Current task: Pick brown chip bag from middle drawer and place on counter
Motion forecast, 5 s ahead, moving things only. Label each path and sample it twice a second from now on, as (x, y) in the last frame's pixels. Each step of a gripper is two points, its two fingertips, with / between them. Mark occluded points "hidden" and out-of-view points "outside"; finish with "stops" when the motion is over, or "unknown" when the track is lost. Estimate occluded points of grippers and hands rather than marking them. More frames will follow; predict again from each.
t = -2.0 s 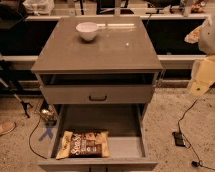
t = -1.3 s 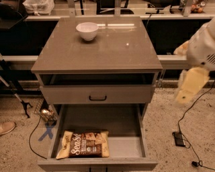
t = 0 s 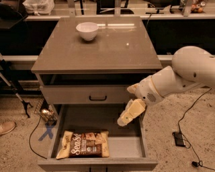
robot gripper with yellow fingers: (120, 123)/(127, 89) (109, 129)/(118, 97) (98, 135)/(109, 104) (90, 139)/(103, 110) (90, 141)/(103, 112) (88, 146)/(100, 120) (89, 149)/(100, 124) (89, 150)/(100, 126) (89, 150)/(99, 127) (88, 145)/(96, 132) (91, 138)/(93, 134)

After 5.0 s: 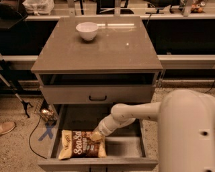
brown chip bag: (83, 144) (84, 134) (82, 128) (95, 126) (98, 119) (104, 94) (109, 67) (106, 32) (101, 12) (92, 18) (89, 31)
robot gripper with yellow fingers: (91, 138)/(93, 134) (93, 131)/(94, 128) (93, 126)/(95, 123) (105, 124)/(107, 120) (110, 118)/(111, 114) (116, 93)/(118, 88) (122, 63)/(124, 58) (120, 26)/(122, 20) (116, 2)/(118, 0) (102, 9)/(104, 5) (95, 16)/(100, 5)

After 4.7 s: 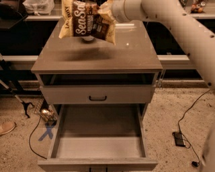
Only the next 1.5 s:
brown chip bag: (88, 20) (90, 37) (90, 42) (90, 42)
robot gripper with yellow fingers: (98, 12)/(100, 7) (94, 19)/(100, 4) (92, 27)/(102, 1) (92, 33)/(103, 0)

